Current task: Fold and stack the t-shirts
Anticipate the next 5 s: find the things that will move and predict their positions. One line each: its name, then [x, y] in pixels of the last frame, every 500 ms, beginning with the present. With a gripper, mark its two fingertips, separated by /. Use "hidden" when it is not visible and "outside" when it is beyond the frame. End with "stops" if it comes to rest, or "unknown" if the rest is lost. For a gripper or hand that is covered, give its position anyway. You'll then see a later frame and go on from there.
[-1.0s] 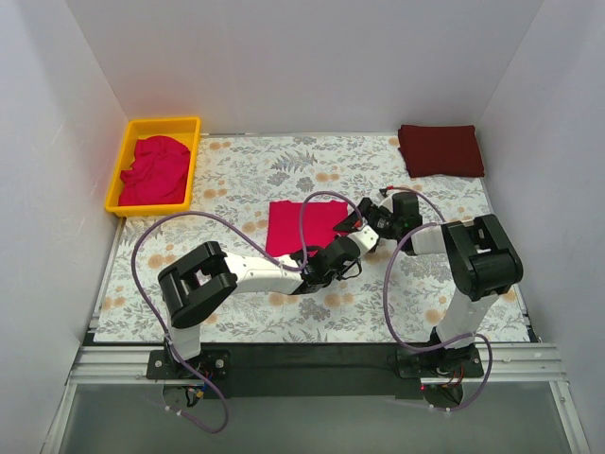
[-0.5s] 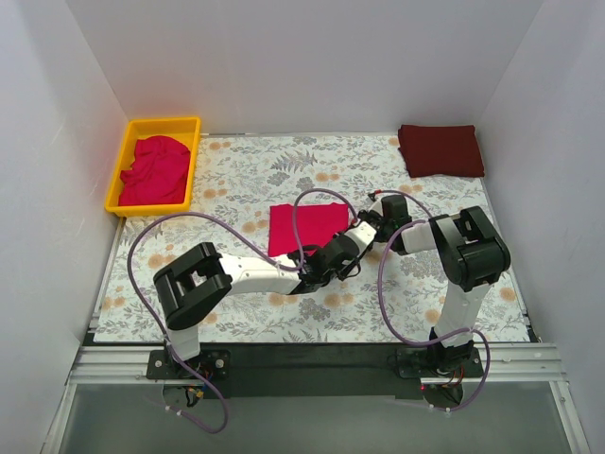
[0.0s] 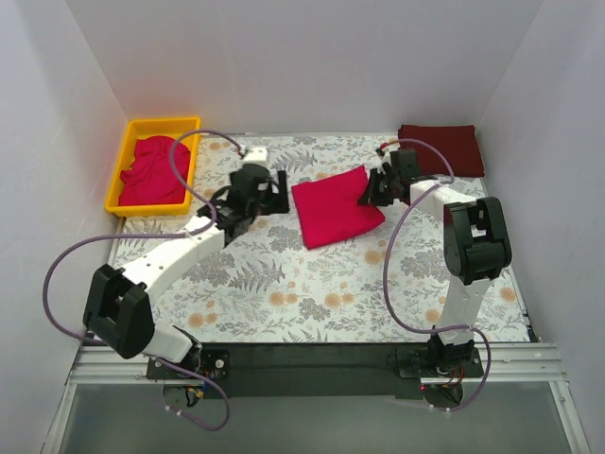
folded bright red t-shirt: [337, 207] [364, 185] [391, 163] [412, 146] [422, 139] [430, 142] [433, 143] stops
robot's left gripper: [257, 198]/[287, 198] [199, 236]/[229, 224] [201, 241]/[231, 230] [201, 242]/[231, 231] [201, 242]/[231, 231] [202, 245]/[232, 235] [204, 248]/[234, 238] [205, 245]/[235, 235] [192, 225]/[225, 210] [152, 237]/[183, 216] [146, 258]/[172, 236]
robot's right gripper: [361, 203]/[361, 203] [400, 149]/[400, 149] [421, 139]/[421, 139] [431, 134]/[431, 134] [442, 119]/[442, 119] [458, 130]/[458, 130] [457, 137]/[462, 135] [460, 143]/[482, 136] [465, 122]/[503, 126] [444, 208]/[482, 213] [427, 238]/[462, 240]

